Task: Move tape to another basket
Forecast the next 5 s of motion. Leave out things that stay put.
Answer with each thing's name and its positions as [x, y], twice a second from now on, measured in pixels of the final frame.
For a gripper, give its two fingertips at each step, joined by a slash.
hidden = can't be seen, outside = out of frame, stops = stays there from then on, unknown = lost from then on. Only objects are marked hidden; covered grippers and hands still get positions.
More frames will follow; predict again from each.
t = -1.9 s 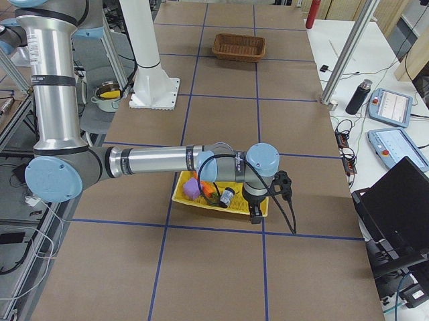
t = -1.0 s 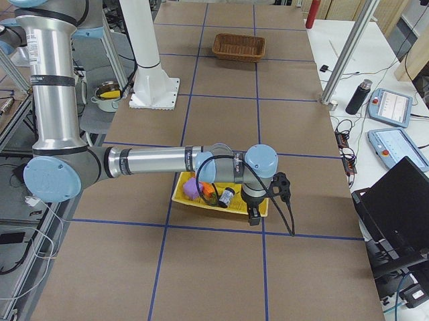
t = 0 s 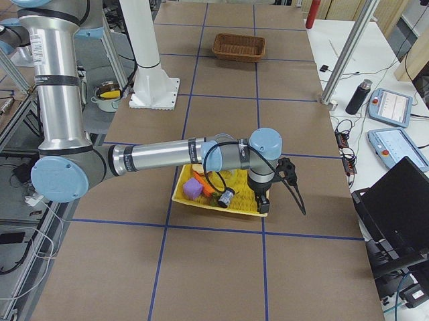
yellow tape roll: [223, 175] [223, 175] [223, 175] [223, 175] [223, 175] [223, 175] [223, 175] [223, 175] [223, 175] [223, 174] [227, 167]
robot's right gripper: [252, 189]/[259, 211] [257, 175]/[267, 195] [252, 164]/[263, 182] [242, 159]/[256, 174] [235, 163]/[249, 176] [231, 166]/[245, 179] [228, 170]/[242, 183] [226, 171]/[239, 185] [225, 174]/[237, 187] [228, 179]/[233, 184] [231, 172]/[234, 175]

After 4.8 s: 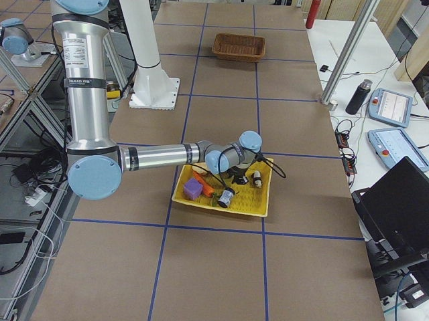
yellow tape roll: [224, 173] [231, 159] [243, 143] [259, 125] [258, 112] [254, 100] [250, 88] [242, 68] [235, 58] [229, 49] [224, 43]
robot's left gripper: outside/[242, 2] outside/[242, 2] outside/[249, 1] outside/[259, 1] outside/[261, 1] [259, 6]/[259, 6] [258, 14]/[259, 8] [254, 22]/[256, 11] [241, 36]/[244, 23] [232, 38]/[235, 23] [226, 40]/[229, 24]
robot's right gripper: [229, 177]/[232, 181] [234, 162]/[237, 166] [249, 141]/[251, 145] [263, 128]/[265, 132] [262, 120]/[263, 124] [255, 110]/[255, 114] [249, 97]/[248, 101] [241, 77]/[241, 81] [234, 63]/[234, 67] [227, 55]/[228, 59] [223, 50]/[224, 55]

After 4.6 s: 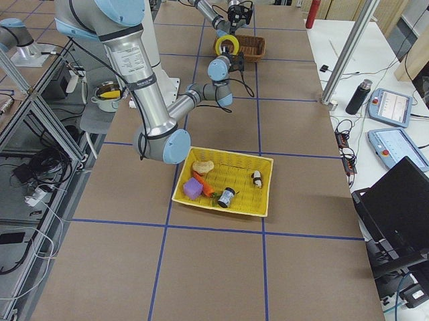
yellow tape roll: [227, 46] [223, 42] [220, 41] [218, 42] [218, 43] [218, 43] [219, 43] [219, 43] [219, 44] [225, 41] [244, 33]
robot's left gripper: [230, 38]/[233, 23] [224, 40]/[228, 24] [223, 40]/[226, 25] [221, 40]/[225, 27] [219, 42]/[222, 30] [219, 41]/[221, 34] [219, 41]/[220, 35] [219, 40]/[220, 35] [219, 40]/[220, 36] [220, 39]/[221, 36] [243, 31]/[244, 27]
robot's right gripper: [226, 54]/[226, 58] [223, 50]/[223, 54] [220, 50]/[220, 54] [218, 51]/[219, 55] [218, 50]/[219, 54] [218, 50]/[219, 55] [219, 43]/[220, 56] [220, 41]/[220, 58] [220, 48]/[220, 65] [228, 54]/[228, 71] [251, 61]/[252, 80]

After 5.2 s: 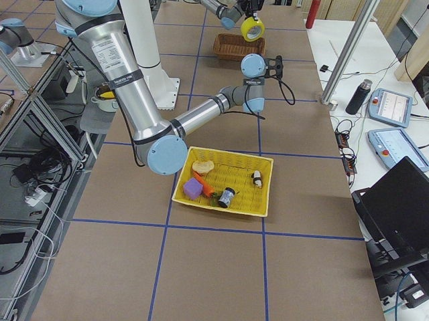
yellow tape roll: [253, 29] [260, 18] [256, 17] [252, 16] [246, 27] [241, 42] [240, 44] stops
robot's left gripper: [257, 22]/[258, 18] [264, 8]/[265, 6] [260, 8]/[261, 8] [251, 19]/[252, 21] [241, 38]/[241, 40] [241, 46]/[241, 47] [239, 46]/[240, 50] [241, 32]/[242, 40] [247, 4]/[246, 12] outside outside
robot's right gripper: [264, 66]/[265, 85] [292, 82]/[295, 102] [299, 111]/[307, 127] [279, 136]/[289, 151] [262, 148]/[271, 164] [256, 147]/[263, 164] [255, 145]/[262, 163] [257, 147]/[263, 165] [254, 164]/[259, 183] [243, 184]/[247, 205] [231, 198]/[232, 220]

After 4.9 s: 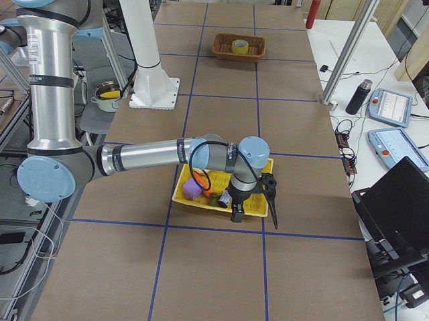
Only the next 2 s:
robot's right gripper: [233, 196]/[235, 218] [225, 208]/[225, 231] [228, 210]/[229, 233] stops

